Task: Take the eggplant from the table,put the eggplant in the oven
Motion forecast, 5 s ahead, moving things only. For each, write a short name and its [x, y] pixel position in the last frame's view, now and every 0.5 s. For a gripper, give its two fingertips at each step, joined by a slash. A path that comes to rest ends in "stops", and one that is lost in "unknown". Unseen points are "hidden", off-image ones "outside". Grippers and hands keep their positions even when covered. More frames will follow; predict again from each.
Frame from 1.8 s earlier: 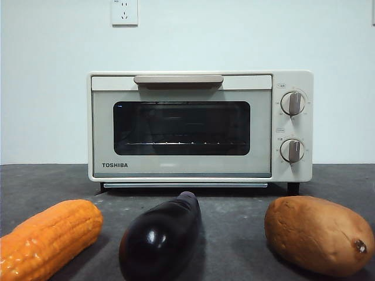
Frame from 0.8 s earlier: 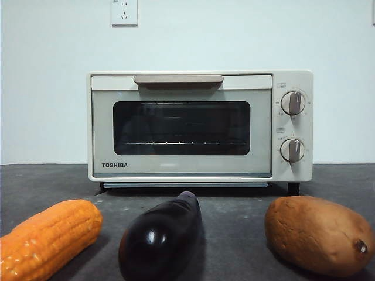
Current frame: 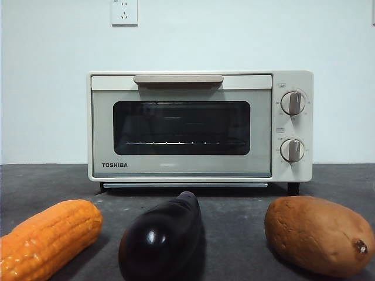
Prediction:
dark purple eggplant: [162, 237] [162, 237] [162, 237] [162, 237] [162, 240] [195, 155] hidden hidden hidden hidden [299, 6]
oven door with glass window: [182, 126] [182, 126] [182, 126] [182, 126] [182, 126] [182, 126] [182, 126] [182, 126] [180, 131] [178, 168] [176, 190]
left gripper: outside outside [14, 34]/[17, 29] [16, 35]/[18, 30] [17, 37]/[20, 32] [27, 30]/[30, 25] [100, 27]/[103, 23] [165, 61]/[169, 58] [178, 89]/[184, 87] [169, 81]/[175, 78] [99, 93]/[105, 89]
right gripper: outside outside [263, 24]/[294, 44] [182, 123]/[237, 144] [149, 207]/[200, 216] [155, 152]/[199, 148] outside outside outside outside outside

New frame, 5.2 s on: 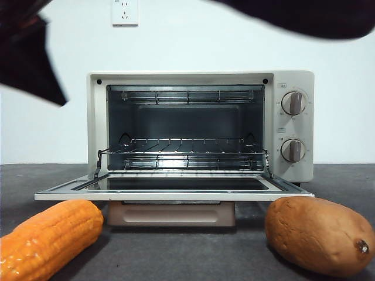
dark purple eggplant: [299, 6] [226, 80] [205, 121] [203, 133] [199, 134] [189, 135] [186, 135] [186, 135] [187, 133] [188, 123] [194, 118]
oven door with glass window: [176, 190] [176, 190] [176, 190] [176, 190] [176, 190] [176, 190] [176, 190] [176, 190] [177, 182] [180, 152] [182, 129]
left gripper: [62, 106]/[67, 102] [34, 111]/[38, 106] [23, 112]/[27, 107] [23, 112]/[27, 107] [23, 112]/[27, 107] [26, 141]/[30, 136] [26, 188]/[31, 183] [35, 215]/[40, 210] [55, 205]/[58, 200] [77, 173]/[80, 168] [103, 106]/[105, 103]
right gripper: outside [179, 111]/[178, 116] [182, 123]/[182, 128] [179, 133]/[181, 141] [169, 131]/[172, 140] [156, 73]/[159, 82] outside outside outside outside outside

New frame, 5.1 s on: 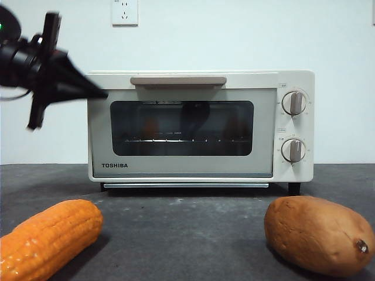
dark purple eggplant: [195, 117] [201, 118] stops
left gripper: [107, 97]/[108, 94] [105, 77]/[107, 73] [56, 18]/[60, 14] outside outside outside outside outside outside outside outside
right gripper: outside outside [335, 61]/[340, 67] [347, 81]/[350, 87] [351, 92]/[354, 98] [351, 93]/[354, 99] [350, 90]/[353, 96] [355, 77]/[359, 82] [364, 63]/[367, 68] outside outside

